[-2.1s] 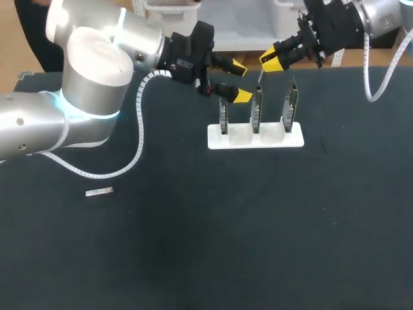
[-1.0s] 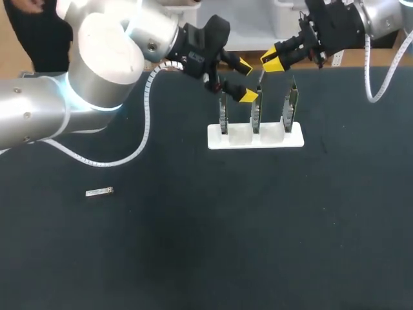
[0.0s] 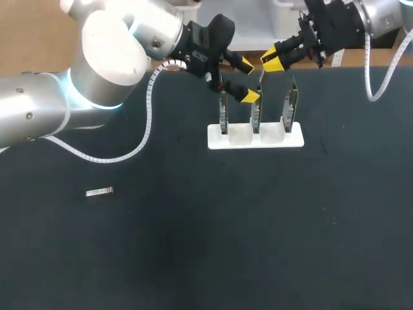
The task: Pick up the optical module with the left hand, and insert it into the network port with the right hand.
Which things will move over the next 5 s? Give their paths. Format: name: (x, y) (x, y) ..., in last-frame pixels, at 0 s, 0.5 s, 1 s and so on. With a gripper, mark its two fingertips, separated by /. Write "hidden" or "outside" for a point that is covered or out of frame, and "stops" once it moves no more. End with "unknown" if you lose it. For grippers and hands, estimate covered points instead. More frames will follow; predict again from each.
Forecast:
robot's right gripper: (264, 66)/(263, 62) (264, 68)/(263, 63) (259, 67)/(257, 62) (258, 70)/(257, 65) stops

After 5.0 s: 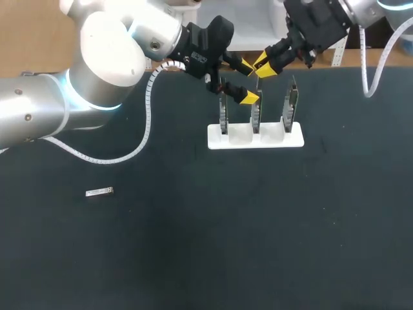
robot's right gripper: (258, 73)/(257, 68) (258, 71)/(257, 67) (258, 73)/(257, 68) (258, 75)/(257, 71) (258, 79)/(257, 74) (261, 77)/(257, 59) (275, 84)/(269, 57) (272, 73)/(271, 66) (265, 67)/(265, 66) (259, 65)/(259, 65) (257, 69)/(257, 69)

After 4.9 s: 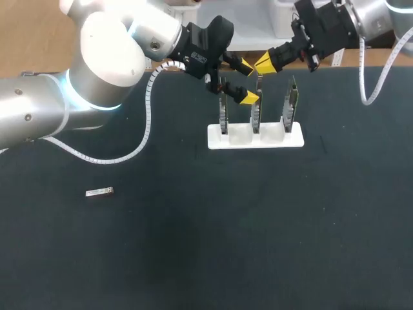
silver optical module: (259, 81) (259, 86) (258, 90) stops
robot's right gripper: (257, 68)/(257, 68) (257, 74)/(257, 74) (257, 79)/(257, 79) (256, 81)/(256, 81) (256, 80)/(256, 80) (273, 70)/(273, 70) (302, 74)/(302, 74) (311, 73)/(311, 73) (306, 77)/(306, 77) (305, 78)/(304, 78) (307, 81)/(304, 74)

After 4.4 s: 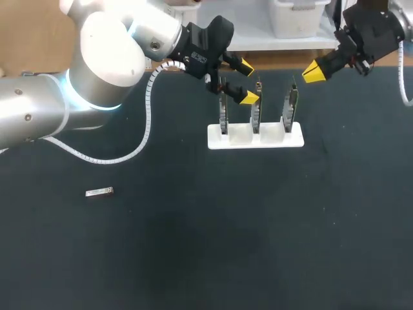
robot's left gripper: (251, 73)/(255, 99) (251, 73)/(255, 99) (251, 73)/(255, 99) (251, 70)/(255, 95) (233, 34)/(237, 64) (159, 64)/(162, 97) (141, 81)/(145, 115) (123, 99)/(129, 133) (88, 142)/(92, 177) (84, 160)/(89, 194) (88, 167)/(91, 200)
robot's right gripper: (304, 78)/(304, 78) (306, 79)/(305, 76) (311, 88)/(300, 68) stops

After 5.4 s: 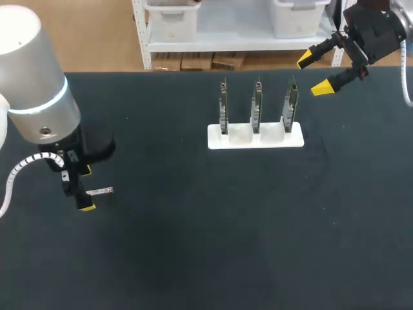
silver optical module: (99, 192) (99, 192) (99, 192) (99, 192) (99, 192) (99, 192) (99, 192) (99, 192) (111, 165) (126, 132) (142, 99)
robot's left gripper: (86, 174)/(90, 207) (88, 177)/(92, 208) (87, 178)/(91, 209) (93, 180)/(97, 212) (89, 181)/(95, 212) (91, 181)/(97, 212) (91, 183)/(98, 214) (92, 189)/(97, 209) (93, 194)/(94, 198) (116, 145)/(117, 149) (140, 97)/(141, 100)

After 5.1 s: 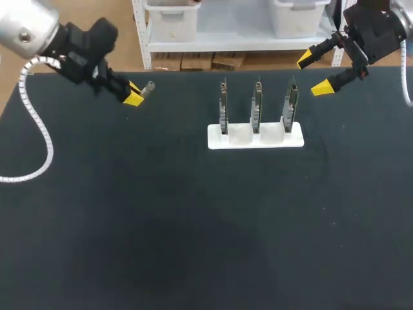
silver optical module: (145, 92) (174, 74) (203, 56) (232, 41) (262, 37) (287, 36) (294, 45) (300, 53) (302, 58) (303, 62) (303, 63)
robot's left gripper: (139, 97)/(139, 101) (151, 79)/(152, 82) (216, 50)/(216, 54) (221, 49)/(221, 53) (261, 31)/(261, 36) (284, 44)/(285, 48) (296, 53)/(297, 56) (297, 62)/(298, 66) (301, 69)/(302, 72) stops

